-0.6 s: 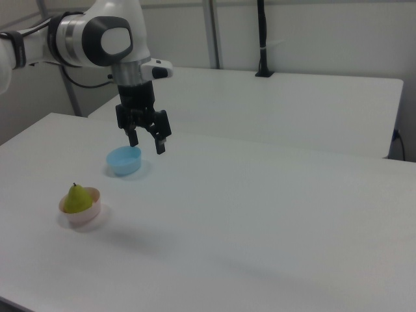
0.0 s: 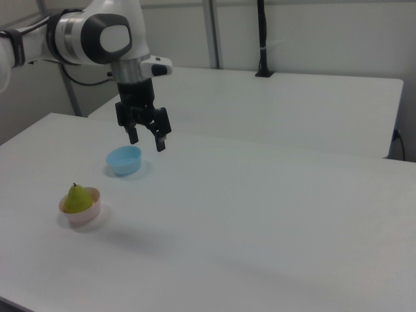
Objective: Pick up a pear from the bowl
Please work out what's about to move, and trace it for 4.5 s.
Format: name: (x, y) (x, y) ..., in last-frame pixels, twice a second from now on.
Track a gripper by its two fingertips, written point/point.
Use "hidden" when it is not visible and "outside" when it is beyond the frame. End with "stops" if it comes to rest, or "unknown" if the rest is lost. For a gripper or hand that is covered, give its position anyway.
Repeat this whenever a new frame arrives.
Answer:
green pear: (78, 200) (78, 200) (78, 200) (78, 200) (82, 192) (88, 178) (94, 164) (110, 172) (130, 187) (149, 202)
gripper: (161, 150)/(137, 144) (126, 142)/(100, 137) (92, 164)/(64, 162) (91, 194)/(64, 193) (91, 205)/(64, 204) (89, 204)/(67, 204) (100, 171)/(78, 170) (139, 173)/(117, 170) (157, 204)/(135, 202) (163, 201)/(137, 199)

